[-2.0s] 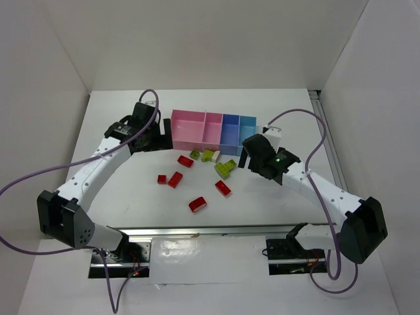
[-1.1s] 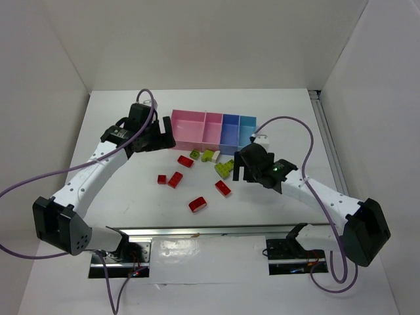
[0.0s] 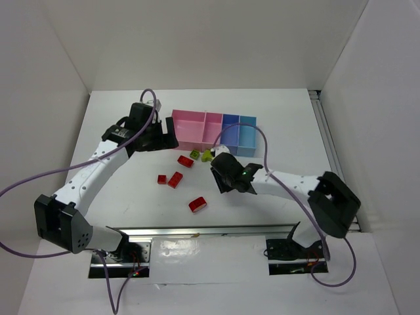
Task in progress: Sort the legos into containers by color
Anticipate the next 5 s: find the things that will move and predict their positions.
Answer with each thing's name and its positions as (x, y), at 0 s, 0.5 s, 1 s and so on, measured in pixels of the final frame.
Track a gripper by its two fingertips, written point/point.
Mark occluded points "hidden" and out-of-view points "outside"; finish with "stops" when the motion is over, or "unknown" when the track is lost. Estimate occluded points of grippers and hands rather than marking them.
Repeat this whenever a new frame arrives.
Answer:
red rectangular brick: (175, 179) (175, 179) (175, 179) (175, 179) (176, 180) (186, 178) (210, 163) (244, 141) (246, 134) (247, 132) (247, 131)
robot's left gripper: (156, 146)/(176, 144) (163, 157)/(183, 157) (165, 169)/(185, 171) (167, 169)/(186, 170) (171, 176)/(185, 178) (179, 180)/(186, 181) (216, 139)/(223, 140) (243, 140)/(249, 140) (245, 130)/(251, 130) (239, 125)/(255, 124) (177, 116)/(197, 111)
robot's right gripper: (220, 185)/(227, 182) (233, 130)/(241, 130) (238, 129)/(255, 130) (246, 125)/(265, 127) (249, 133)/(268, 136) (248, 133)/(267, 137) (257, 129)/(275, 136) (270, 127)/(288, 137) (272, 134)/(290, 145) (258, 143)/(278, 150) (205, 186)/(224, 177)

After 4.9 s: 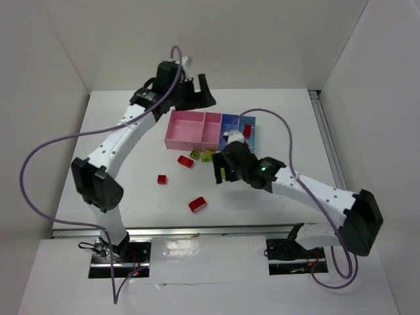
red rounded brick: (198, 204) (198, 204) (198, 204) (201, 198) (204, 192) hidden hidden (246, 135) stops
small red square brick: (161, 179) (161, 179) (161, 179) (161, 179) (161, 179) (161, 179) (161, 179) (162, 178) (180, 161) (226, 138) (242, 131)
robot's left gripper: (195, 105)/(214, 102) (147, 161)/(167, 155) (146, 162)/(167, 155) (149, 158)/(169, 152) (146, 157)/(165, 150) (150, 169)/(170, 165) (153, 181)/(172, 179) (158, 181)/(167, 180) (180, 157)/(186, 157) (228, 131)/(234, 130) (240, 129)/(252, 126)
robot's right gripper: (216, 174)/(236, 168) (189, 210)/(202, 193) (198, 210)/(209, 192) (196, 207)/(205, 189) (199, 195)/(204, 189) (229, 128)/(237, 127) (242, 124)/(249, 124) (240, 123)/(257, 124) (257, 112)/(276, 116) (274, 122)/(293, 128) (288, 126)/(307, 133)

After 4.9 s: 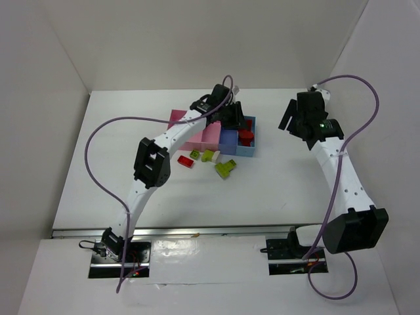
red rectangular brick: (186, 161) (186, 161) (186, 161) (186, 161) (186, 161) (183, 163) (204, 161) (235, 145) (246, 139) hidden hidden
robot's left gripper: (241, 129)/(247, 128) (241, 132)/(255, 131) (189, 158)/(208, 160) (179, 171)/(197, 164) (175, 166)/(189, 156) (176, 168)/(187, 161) (190, 169)/(197, 168) (236, 136)/(243, 138) (239, 132)/(252, 134) (223, 130)/(237, 132) (178, 153)/(192, 151)
robot's right gripper: (286, 125)/(305, 132) (289, 129)/(308, 136) (281, 133)/(299, 140) (275, 132)/(294, 138) (274, 133)/(293, 139) (272, 134)/(290, 140) (271, 135)/(289, 141) (278, 136)/(296, 143) (280, 134)/(299, 142) (261, 141)/(279, 146) (218, 163)/(236, 160)

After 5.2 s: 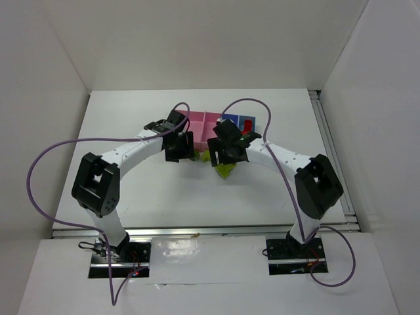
long lime green brick: (222, 171) (222, 171) (222, 171) (222, 171) (218, 166) (211, 165) (211, 168) stops
robot's left gripper: (178, 161)/(193, 159) (179, 160)/(193, 158) (180, 161)/(194, 159) (181, 159)/(195, 157) (174, 155)/(188, 154) (195, 153)/(209, 152) (205, 169)/(211, 166) (210, 172)/(213, 170) (210, 169)/(216, 166) (212, 165)/(214, 163) (211, 165)/(214, 164)
robot's right gripper: (214, 163)/(231, 160) (217, 174)/(233, 171) (219, 178)/(232, 175) (219, 177)/(228, 173) (220, 174)/(227, 172) (214, 175)/(220, 172) (215, 178)/(221, 176) (216, 178)/(222, 175) stops

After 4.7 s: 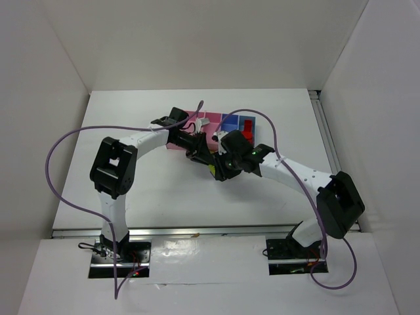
long lime green brick: (213, 169) (211, 169) (209, 168) (208, 166) (210, 162) (210, 161) (209, 160) (209, 159) (193, 143) (183, 122) (184, 127)
short lime green brick: hidden (219, 166) (217, 165) (216, 161) (218, 157) (218, 156) (217, 155) (221, 156) (233, 153) (241, 153) (240, 153)
dark purple brick: hidden hidden hidden hidden hidden hidden hidden (218, 161) (228, 158) (237, 158) (235, 157)
robot's left gripper: (212, 165)/(214, 164) (210, 165)/(213, 164) (203, 161)/(205, 160) (203, 160)/(205, 159) (206, 155)/(207, 154) (206, 153)/(207, 152) (205, 153)/(206, 152) (206, 152)/(207, 150) (193, 142)/(194, 141) (175, 114)/(177, 112) (178, 121)/(189, 114)
robot's right gripper: (216, 178)/(223, 175) (213, 179)/(229, 172) (224, 163)/(238, 162) (215, 157)/(225, 163) (220, 155)/(226, 163) (219, 153)/(223, 160) (217, 153)/(218, 157) (218, 151)/(221, 155) (233, 155)/(238, 158) (241, 151)/(247, 154) (241, 152)/(248, 154)

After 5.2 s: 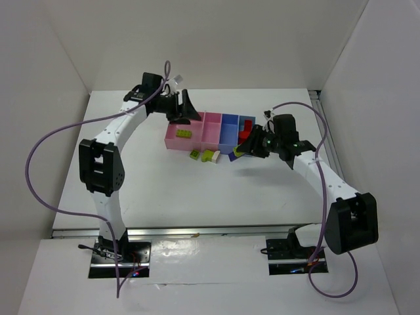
short lime green brick: (239, 151) (229, 144) (227, 143) (226, 146) (216, 138) (215, 135) (216, 137) (215, 138) (215, 138) (219, 138) (225, 137)
dark purple brick: (234, 156) (223, 150) (221, 149) (219, 152) (209, 144) (209, 138) hidden hidden hidden hidden (206, 131)
robot's left gripper: (191, 123)/(201, 119) (215, 157)/(219, 155) (221, 151)/(222, 150) (219, 154)/(219, 153) (208, 145)/(208, 145) (206, 142)/(207, 143) (207, 144)/(208, 144) (207, 143)/(208, 143) (206, 143)/(207, 144) (206, 142)/(207, 143) (200, 133)/(201, 134)
robot's right gripper: (238, 149)/(244, 151) (229, 143)/(234, 145) (226, 142)/(230, 144) (226, 142)/(237, 146) (230, 139)/(242, 149) (222, 130)/(232, 142) (212, 131)/(220, 142) (211, 134)/(218, 142) (212, 136)/(216, 141) (217, 136)/(220, 140) (227, 140)/(232, 144)

